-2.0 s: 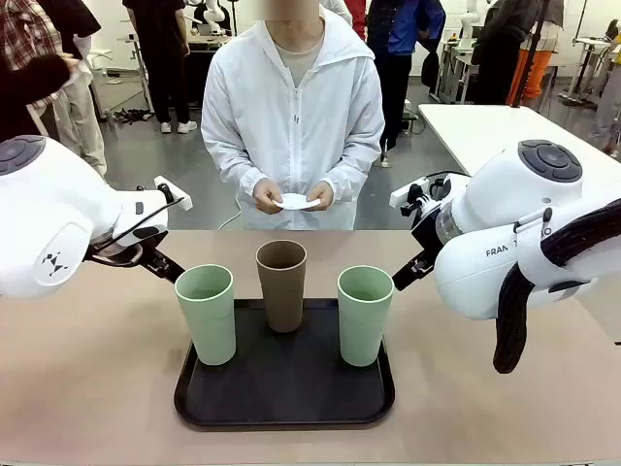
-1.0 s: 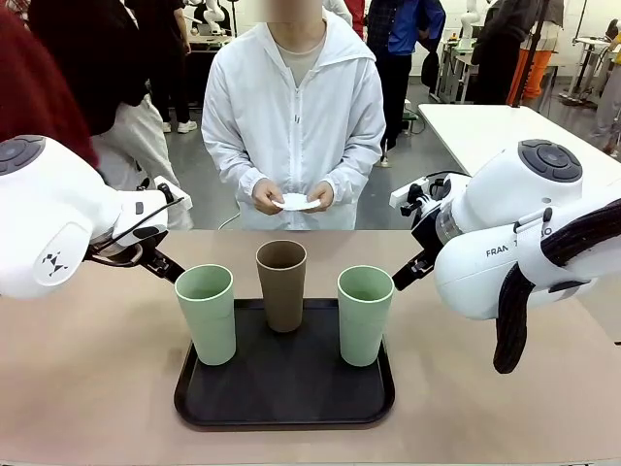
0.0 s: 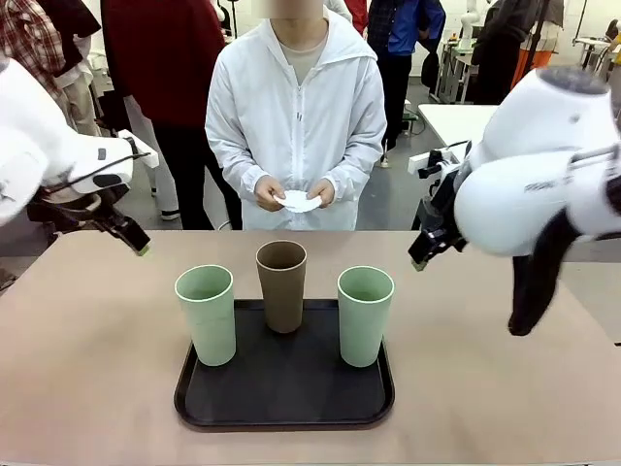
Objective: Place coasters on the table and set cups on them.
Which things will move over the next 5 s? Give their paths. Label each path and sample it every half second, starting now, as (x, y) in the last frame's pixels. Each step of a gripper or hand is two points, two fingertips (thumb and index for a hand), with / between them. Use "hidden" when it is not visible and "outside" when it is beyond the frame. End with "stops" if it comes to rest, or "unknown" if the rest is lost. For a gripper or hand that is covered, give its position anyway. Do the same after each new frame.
white scalloped coaster: (297, 200) (297, 198) (296, 196) (295, 198) (294, 200) (294, 201) (293, 202) (270, 209) (160, 243) (94, 275) (96, 279)
hand on the left: (284, 197)/(286, 205) (285, 194)/(286, 203) (284, 195)/(285, 202) (283, 197)/(285, 204) (282, 198)/(285, 206) (280, 200)/(284, 206) (279, 201)/(283, 207) (256, 208)/(258, 213) (154, 237)/(142, 239) (115, 256)/(101, 250) (228, 209)/(225, 217)
robot's left gripper: (144, 252)/(110, 229) (85, 266)/(46, 240) (87, 265)/(48, 243) (80, 210)/(69, 226) (57, 191)/(64, 234) (30, 205)/(30, 251) outside stops
robot's right gripper: (454, 248)/(416, 265) (545, 250)/(492, 270) (545, 252)/(493, 267) (531, 245)/(509, 216) (561, 254)/(563, 205) (574, 264)/(572, 216) stops

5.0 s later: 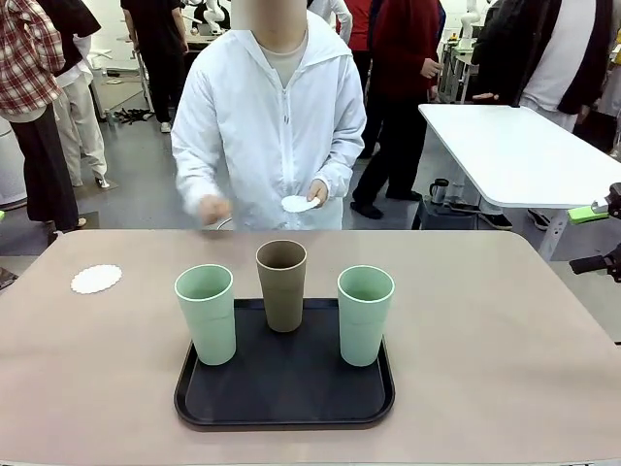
white scalloped coaster: (300, 204) (282, 200) (283, 198) (287, 200) (299, 198) stops
white scalloped coaster: (300, 204) (282, 200) (283, 198) (287, 200) (299, 199) stops
hand on the left: (228, 209)/(225, 217) (274, 195)/(274, 203) (273, 195)/(275, 203) (277, 197)/(279, 205) (289, 196)/(290, 204) (294, 196)/(292, 204) stops
hand on the right: (308, 199)/(312, 206) (290, 198)/(286, 205) (291, 196)/(284, 203) (295, 197)/(291, 205) (305, 196)/(305, 204) (309, 196)/(310, 204) stops
robot's left gripper: (1, 222)/outside (1, 222)/outside (30, 225)/(31, 254) (82, 276)/(89, 264) (96, 305)/(107, 278) (94, 303)/(105, 277) (118, 301)/(145, 266) (136, 302)/(165, 269) (136, 304)/(165, 271) (137, 307)/(166, 275) (152, 315)/(176, 281)

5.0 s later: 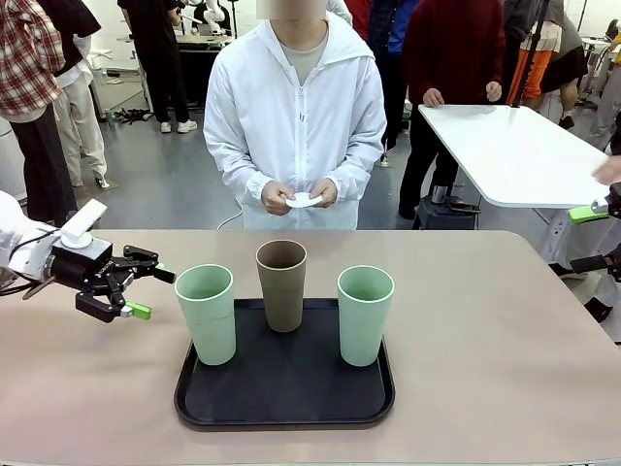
light green cup: (209, 314) (209, 314) (209, 314) (210, 314) (211, 315) (212, 316) (208, 309) (187, 269) (159, 214) (109, 191) (59, 168)
robot's left gripper: (152, 315)/(176, 281) (167, 321)/(189, 286) (181, 327)/(201, 292) (189, 334)/(210, 300) (200, 347)/(223, 312) (218, 352)/(233, 329) (214, 353)/(235, 323) (191, 307)/(212, 275) (181, 261)/(199, 231) (147, 237)/(162, 210) (73, 194)/(80, 172)

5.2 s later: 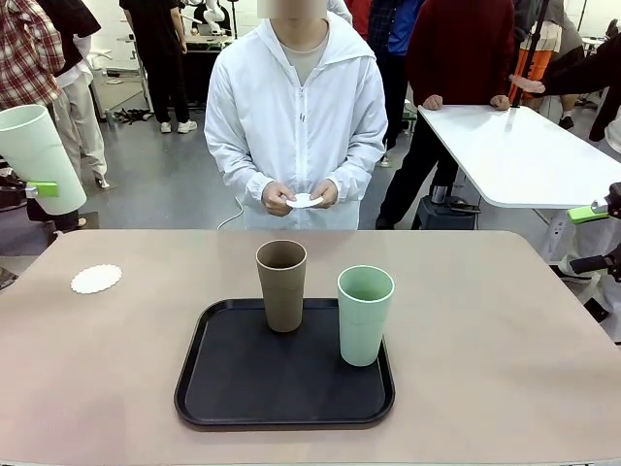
light green cup: (39, 158) (34, 162) (42, 170) (62, 188) (66, 209) (70, 224) (73, 233) (75, 240) (77, 246) stops
robot's left gripper: (59, 190)/(64, 170) (54, 192)/(57, 174) (56, 193)/(58, 175) (83, 217)/(84, 199) (83, 234)/(84, 218) (84, 249)/(88, 233) (87, 259)/(94, 244) (88, 268)/(97, 252) stops

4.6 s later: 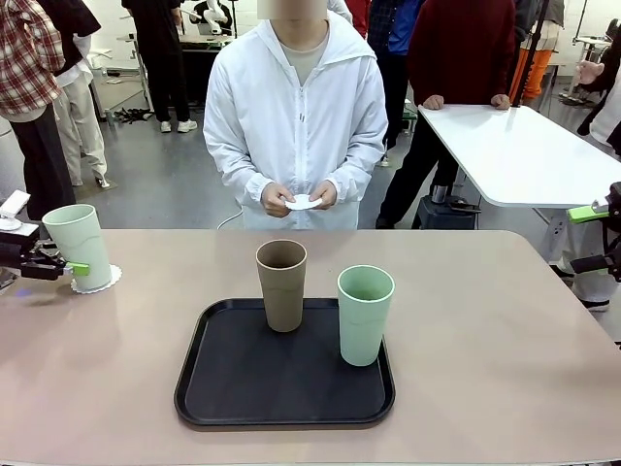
robot's left gripper: (90, 271)/(101, 253) (90, 271)/(102, 252) (87, 274)/(100, 253) (83, 280)/(96, 258) (69, 275)/(82, 253) (44, 250)/(52, 229) (21, 212)/(9, 189) (19, 231)/outside (21, 248)/(1, 220) stops

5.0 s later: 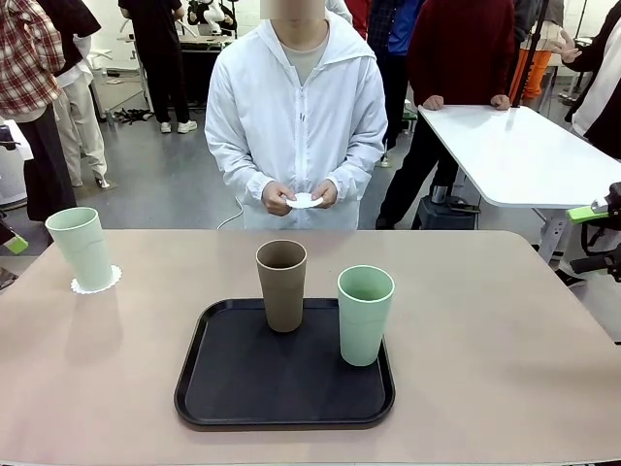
white scalloped coaster: (304, 201) (304, 201) (304, 200) (304, 200) (304, 201) (305, 200) (344, 208) (434, 254) (478, 283) stops
white scalloped coaster: (304, 201) (304, 201) (304, 201) (304, 201) (304, 201) (302, 200) (305, 195) (307, 193) (304, 194) (299, 194) (284, 195)
hand on the left: (295, 199)/(294, 206) (295, 199)/(294, 206) (295, 199)/(294, 206) (295, 199)/(294, 206) (295, 199)/(294, 206) (297, 199)/(295, 206) (302, 197)/(298, 203) (304, 197)/(299, 202) (297, 195)/(298, 201) (287, 190)/(296, 198) (274, 193)/(282, 200)
hand on the right: (311, 198)/(312, 206) (311, 198)/(312, 206) (311, 197)/(312, 206) (311, 197)/(312, 206) (312, 198)/(312, 206) (316, 199)/(311, 205) (355, 206)/(350, 212) (444, 247)/(449, 245) (476, 267)/(492, 259) (423, 243)/(440, 241) (308, 200)/(307, 207)
robot's left gripper: (21, 249)/(2, 221) (6, 263)/outside outside outside outside stops
robot's right gripper: (572, 267)/(569, 220) (572, 267)/(569, 220) (573, 267)/(569, 220) (573, 267)/(569, 220) (573, 267)/(569, 220) (573, 267)/(569, 220) (573, 267)/(569, 220) (573, 267)/(569, 220) (573, 267)/(569, 220) (572, 265)/(568, 219) (514, 197)/(506, 187)

